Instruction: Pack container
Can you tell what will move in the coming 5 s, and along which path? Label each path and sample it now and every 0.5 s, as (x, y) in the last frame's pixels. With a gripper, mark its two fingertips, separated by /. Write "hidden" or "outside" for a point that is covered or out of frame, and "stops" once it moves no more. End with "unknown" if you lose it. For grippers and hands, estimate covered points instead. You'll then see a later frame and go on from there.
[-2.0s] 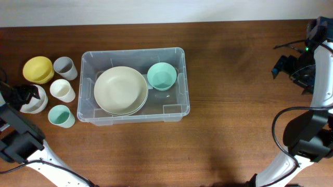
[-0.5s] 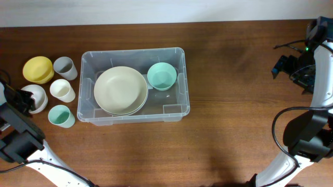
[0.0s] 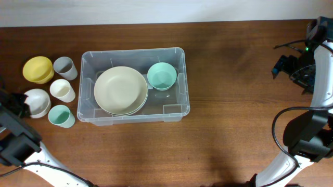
white bowl: (36, 103) (1, 83) (94, 12) (148, 45) (159, 64) (161, 76) stops
robot's left gripper: (31, 117)/(31, 117) outside (79, 17)/(79, 17) (144, 47)/(144, 47) (146, 63)/(146, 63) (141, 71)/(158, 71) (120, 44)/(145, 42) (15, 55)/(38, 37) (21, 86)/(38, 67) (28, 94)/(42, 75) (36, 89)/(40, 84)

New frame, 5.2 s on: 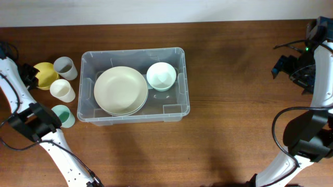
yellow bowl: (45, 76) (17, 76) (69, 70) (121, 64) (163, 62) (163, 71) (161, 75) stops
robot's left gripper: (38, 87)/(38, 87) (11, 88)/(11, 88) (41, 9)/(41, 9) (143, 43)/(143, 43) (150, 62)/(150, 62) (149, 71)/(151, 70) (144, 65)/(155, 65) (148, 71)/(148, 71) (161, 77)/(161, 77) (160, 84)/(160, 84) (158, 69)/(160, 69)

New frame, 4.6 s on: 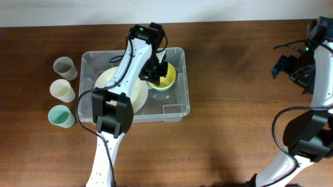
grey cup: (66, 68) (66, 68) (66, 68) (66, 68) (66, 68) (66, 68) (66, 68) (55, 65) (54, 15) (132, 30) (160, 66)
robot's left gripper: (160, 84)/(160, 84) (148, 61)/(159, 61) (68, 52)/(93, 42) (44, 63)/(67, 50) (52, 70)/(71, 58) (49, 73)/(66, 62) (59, 75)/(64, 72) (50, 70)/(50, 70) (49, 18)/(49, 18) (127, 28)/(127, 28) (153, 67)/(154, 67)

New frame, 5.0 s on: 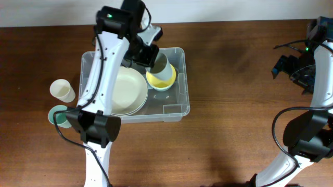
grey cup: (160, 66) (161, 85) (157, 97) (156, 103) stops
cream cup: (62, 90) (62, 90) (62, 90) (62, 90) (62, 90) (62, 90) (60, 86) (55, 74) (50, 62) (113, 60) (152, 65)
robot's left gripper: (153, 67)/(154, 67) (154, 83)/(154, 83) (148, 85)/(152, 86) (142, 74)/(157, 77) (72, 51)/(99, 42) (35, 87)/(58, 69) (48, 100)/(68, 83) (58, 95)/(58, 95) (43, 66)/(43, 66) (113, 45)/(113, 45) (154, 72)/(154, 72)

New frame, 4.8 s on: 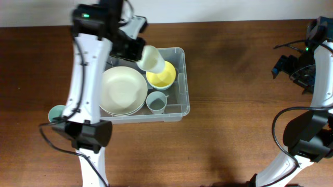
cream cup: (151, 59) (153, 74) (156, 89) (157, 99) stops
mint green cup: (61, 116) (61, 116) (61, 116) (61, 116) (61, 116) (61, 116) (61, 116) (61, 116) (63, 117) (68, 119) (50, 72)
robot's left gripper: (143, 59)/(143, 59) (152, 84)/(152, 84) (149, 89)/(149, 89) (136, 87)/(161, 91) (114, 76)/(141, 75) (41, 88)/(68, 66) (41, 119)/(58, 93) (47, 137)/(58, 111) (56, 144)/(66, 119) (65, 130)/(65, 130) (44, 86)/(44, 86)

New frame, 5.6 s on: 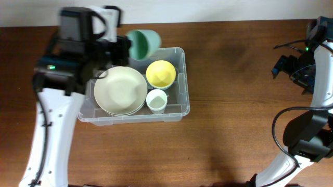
mint green cup: (143, 44) (174, 47) (186, 72) (175, 80) (166, 85) (161, 87) (157, 89) (155, 90) (156, 96) (157, 99) (157, 99)
robot's left gripper: (133, 44)/(133, 44) (163, 43)/(164, 43) (176, 67)/(176, 67) (170, 77)/(170, 78) (154, 80)/(154, 80) (151, 86)/(151, 86) (146, 87)/(146, 87) (146, 88)/(146, 88) (147, 91)/(147, 91) (136, 87)/(159, 93) (104, 76)/(133, 72)

